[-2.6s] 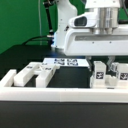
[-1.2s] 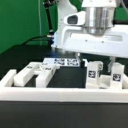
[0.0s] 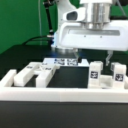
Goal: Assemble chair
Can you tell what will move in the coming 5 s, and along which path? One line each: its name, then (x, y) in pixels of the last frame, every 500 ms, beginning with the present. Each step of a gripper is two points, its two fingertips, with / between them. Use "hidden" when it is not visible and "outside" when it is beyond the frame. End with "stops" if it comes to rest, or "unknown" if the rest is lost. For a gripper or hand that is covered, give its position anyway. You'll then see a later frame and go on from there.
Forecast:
white chair seat with legs: (107, 78) (107, 78) (107, 78) (107, 78) (107, 78) (107, 78) (107, 78) (106, 78) (103, 79) (98, 76) (96, 72)
gripper: (81, 63)/(103, 64) (81, 64)/(102, 66) (80, 71)/(101, 73) (80, 76)/(101, 78) (78, 76)/(99, 78) (80, 77)/(101, 79) (80, 80)/(101, 81) (82, 82)/(99, 84) (84, 82)/(94, 83) (79, 78)/(88, 79) (77, 73)/(87, 74)

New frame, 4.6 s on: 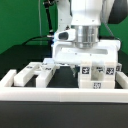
white chair seat with legs: (97, 75) (96, 72) (95, 68) (94, 65) (91, 67) (87, 66) (85, 67) (84, 67) (78, 68) (73, 69) (72, 69)
gripper: (78, 76)/(88, 77) (77, 73)/(87, 74) (76, 68)/(86, 69) (75, 68)/(85, 69) (75, 65)/(84, 66) (72, 61)/(81, 63) (72, 60)/(81, 62) (72, 58)/(81, 61) (69, 58)/(77, 61) (63, 58)/(71, 61) (61, 56)/(69, 60)

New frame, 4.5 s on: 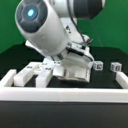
white chair seat with legs: (73, 69) (72, 69) (71, 70) (73, 69) (72, 66) (76, 69) (77, 70) stops
gripper: (63, 58)/(71, 61) (61, 56)/(69, 60) (58, 56)/(73, 62) (57, 49)/(74, 55) (56, 45)/(74, 50) (56, 51)/(75, 56) (58, 50)/(79, 54) (51, 58)/(73, 60) (46, 59)/(67, 60) (38, 59)/(59, 60) (30, 60)/(52, 59)

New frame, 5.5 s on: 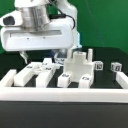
white chair backrest: (37, 73) (37, 73) (37, 73) (37, 73) (37, 73) (36, 73) (35, 73) (35, 74) (33, 73) (34, 69) (38, 57)
gripper: (30, 63)/(51, 62) (28, 65)/(48, 65) (28, 66)/(49, 67) (30, 67)/(50, 68) (33, 72)/(53, 73) (32, 74)/(51, 75) (32, 75)/(52, 77) (31, 76)/(51, 78) (37, 77)/(46, 77) (38, 73)/(46, 74) (43, 56)/(52, 55)

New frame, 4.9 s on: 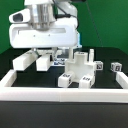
white chair backrest: (37, 58) (42, 51) (48, 44) (51, 43) (54, 43) (59, 43) (66, 43) (79, 41) (82, 43) (81, 42) (81, 41)
gripper: (41, 60)/(50, 59) (45, 54)/(54, 54) (48, 49)/(57, 48) (54, 45)/(62, 44) (54, 46)/(63, 45) (66, 45)/(75, 45) (68, 46)/(78, 46) (82, 43)/(92, 43) (85, 45)/(95, 45) (85, 47)/(95, 47) (84, 43)/(94, 43)

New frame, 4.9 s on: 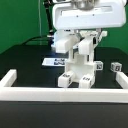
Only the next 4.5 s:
white chair backrest: (81, 41) (82, 40) (82, 41) (82, 43) (83, 43) (82, 42) (81, 42) (81, 43) (82, 43) (82, 44)
gripper: (84, 43)/(93, 43) (85, 43)/(95, 42) (85, 43)/(95, 43) (87, 43)/(97, 42) (87, 43)/(97, 42) (84, 42)/(94, 41) (85, 43)/(94, 43) (86, 45)/(96, 45) stops

